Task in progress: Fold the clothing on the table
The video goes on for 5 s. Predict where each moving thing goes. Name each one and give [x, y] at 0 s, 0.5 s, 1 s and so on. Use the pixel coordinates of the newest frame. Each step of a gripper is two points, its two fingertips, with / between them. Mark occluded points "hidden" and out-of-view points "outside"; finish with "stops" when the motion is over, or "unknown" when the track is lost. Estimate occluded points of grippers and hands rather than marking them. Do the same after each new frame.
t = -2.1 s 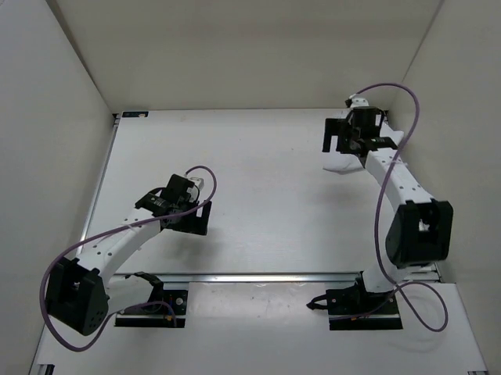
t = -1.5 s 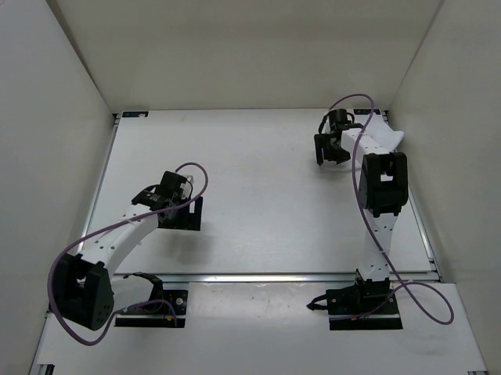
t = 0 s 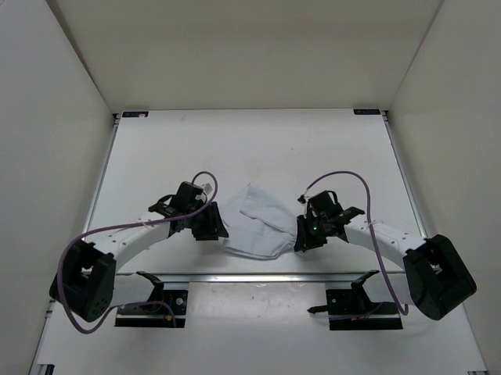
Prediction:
white cloth: [258, 223] [261, 180] [261, 141] [250, 199] [249, 211] [247, 222] [248, 184] [249, 160] [241, 181] [228, 157] [232, 153]
left gripper: [228, 236]/[218, 239] [230, 184]/[227, 185] [223, 138]/[221, 140] [217, 230]/[215, 233] [215, 241]/[213, 244] [213, 252]/[212, 255] [215, 189]/[213, 192] [215, 155]/[214, 158] [213, 187]/[211, 190] [211, 123]/[209, 126] [209, 118]/[208, 121]
right gripper: [296, 251]/[300, 250] [301, 188]/[304, 189] [302, 135]/[304, 137] [289, 224]/[292, 226] [289, 243]/[293, 245] [290, 262]/[294, 263] [294, 198]/[297, 201] [300, 156]/[302, 159] [297, 207]/[298, 210] [294, 182]/[296, 186] [293, 168]/[295, 172]

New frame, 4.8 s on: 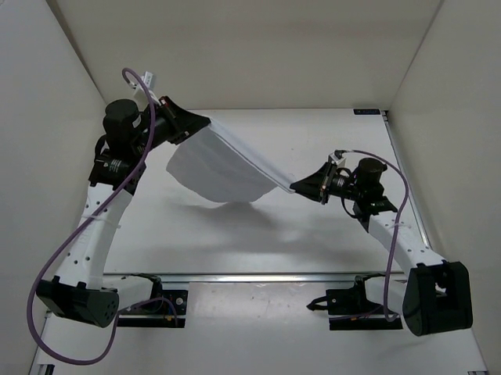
white cloth: [225, 165] [242, 137] [254, 195] [257, 216] [251, 206] [248, 199] [254, 198] [271, 201] [260, 205] [255, 205] [255, 204]
left gripper: [211, 120]/[209, 123] [208, 116]/[206, 119] [212, 218]/[211, 221] [217, 234]/[215, 237] [214, 199]/[209, 205] [205, 189]/[194, 198] [212, 202]/[206, 207] [234, 220]/[231, 223] [240, 220]/[236, 223] [236, 220]/[233, 223] [226, 225]/[219, 229]
right gripper: [290, 185]/[292, 189] [297, 147]/[298, 150] [298, 222]/[299, 225] [298, 245]/[300, 248] [297, 208]/[307, 218] [288, 210]/[305, 224] [293, 218]/[303, 226] [310, 211]/[315, 214] [254, 218]/[258, 217] [237, 224]/[241, 223] [237, 207]/[245, 205]

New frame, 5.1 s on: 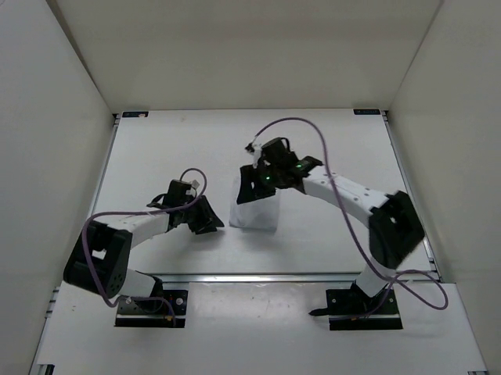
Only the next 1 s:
left gripper: [224, 226]/[217, 230] [229, 211]/[215, 219] [227, 216]/[207, 223]
right gripper: [237, 203]/[246, 202] [267, 206]/[287, 208] [287, 211]/[311, 216]

